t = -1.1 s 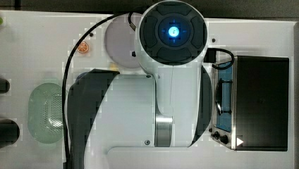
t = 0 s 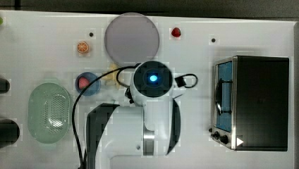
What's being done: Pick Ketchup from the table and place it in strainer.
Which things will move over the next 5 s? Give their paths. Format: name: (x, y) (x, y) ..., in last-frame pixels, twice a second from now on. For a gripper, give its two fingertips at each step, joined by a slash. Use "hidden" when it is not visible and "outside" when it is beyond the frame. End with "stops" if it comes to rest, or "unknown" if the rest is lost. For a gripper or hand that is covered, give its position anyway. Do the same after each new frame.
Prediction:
red ketchup bottle: hidden hidden hidden (140, 95) (142, 95) (144, 94) (136, 93) (96, 103) (61, 113) (53, 111) (53, 113)
gripper: (161, 108)/(137, 98) (156, 99)/(133, 100) (154, 101)/(134, 104) (155, 103)/(136, 105) (151, 102)/(138, 104) (156, 105)/(142, 106) (148, 96)/(129, 99) (102, 111)/(83, 114) (67, 119)/(49, 120) (61, 121)/(43, 119) (65, 119)/(43, 116)

